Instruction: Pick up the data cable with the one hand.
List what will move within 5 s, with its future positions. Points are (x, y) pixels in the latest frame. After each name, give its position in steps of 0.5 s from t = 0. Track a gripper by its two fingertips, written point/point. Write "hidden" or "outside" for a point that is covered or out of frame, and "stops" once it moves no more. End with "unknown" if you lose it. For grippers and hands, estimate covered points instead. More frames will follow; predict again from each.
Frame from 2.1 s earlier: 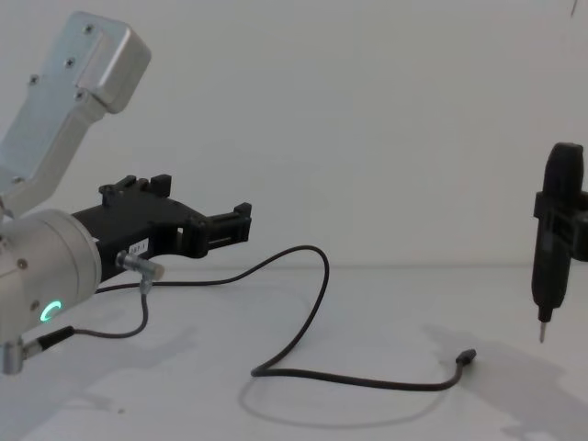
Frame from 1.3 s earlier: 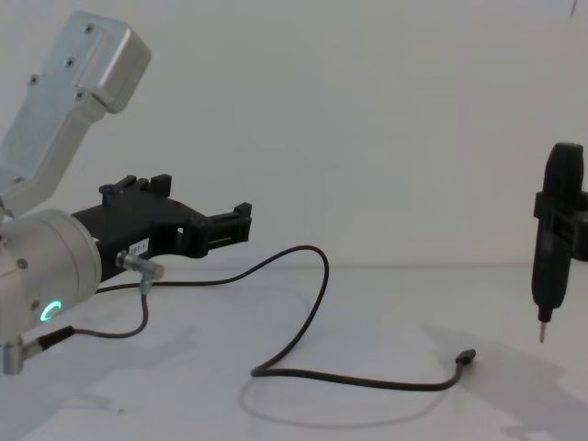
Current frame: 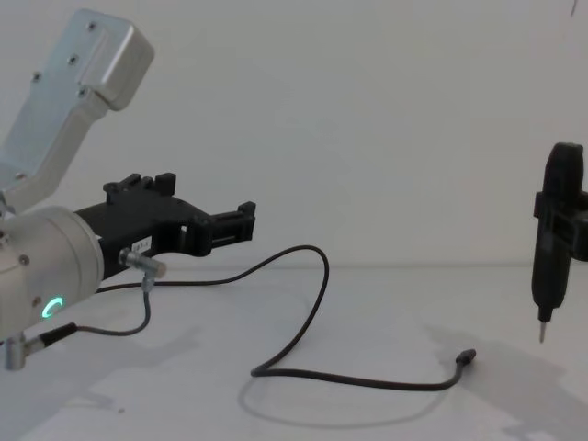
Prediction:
black data cable: (283, 323) (283, 323) (283, 323) (283, 323) (283, 323) (283, 323) (283, 323) (280, 322) (271, 317) (260, 313) (259, 310)
black voltage tester pen: (556, 234) (556, 234) (556, 234) (556, 234) (556, 234) (556, 234) (556, 234) (556, 234) (556, 234) (556, 234) (554, 218)
left gripper: (249, 212)/(167, 184) (267, 227)/(190, 192) (295, 244)/(222, 200) (328, 261)/(259, 209) (355, 298)/(289, 238) (378, 347)/(316, 279) (390, 384)/(330, 311) (389, 394)/(338, 333) (376, 385)/(348, 350) (366, 376)/(354, 360) (373, 361)/(365, 350)
right gripper: (540, 206)/(562, 203) (540, 206)/(562, 203) (540, 206)/(562, 203) (540, 206)/(562, 203) (540, 206)/(562, 203) (540, 206)/(562, 203) (540, 206)/(562, 203) (540, 206)/(562, 203) (540, 206)/(562, 203) (540, 206)/(562, 203) (539, 189)/(561, 188)

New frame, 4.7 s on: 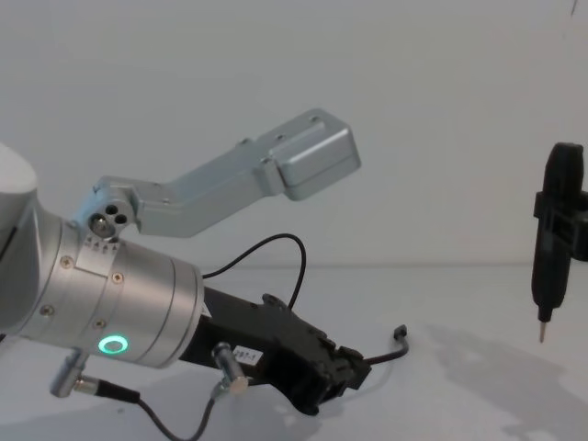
black data cable: (254, 311) (262, 310) (258, 298) (254, 298) stops
black voltage tester pen: (556, 234) (552, 207) (545, 152) (541, 117) (509, 100) (484, 112) (460, 124) (457, 133) (461, 140) (464, 147) (461, 152)
left gripper: (364, 374)/(356, 363) (379, 352)/(371, 341) (351, 314)/(347, 302) (323, 308)/(321, 296) (314, 305)/(312, 293) stops
right gripper: (540, 206)/(562, 203) (538, 177)/(560, 177) (535, 115)/(555, 119) (531, 77)/(551, 82) (499, 60)/(519, 66) (473, 76)/(494, 80) (447, 91)/(468, 95) (445, 100)/(466, 103) (448, 108)/(469, 110) (451, 115)/(472, 117) (448, 120)/(469, 122)

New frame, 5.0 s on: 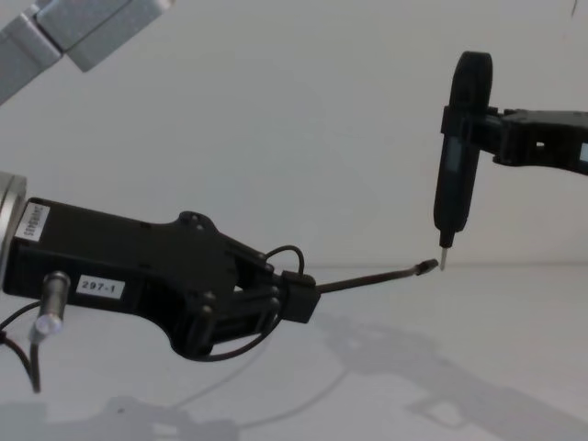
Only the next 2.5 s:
right gripper: (448, 120)/(469, 122) (447, 123)/(468, 125) (444, 123)/(465, 125) (440, 118)/(461, 120) stops

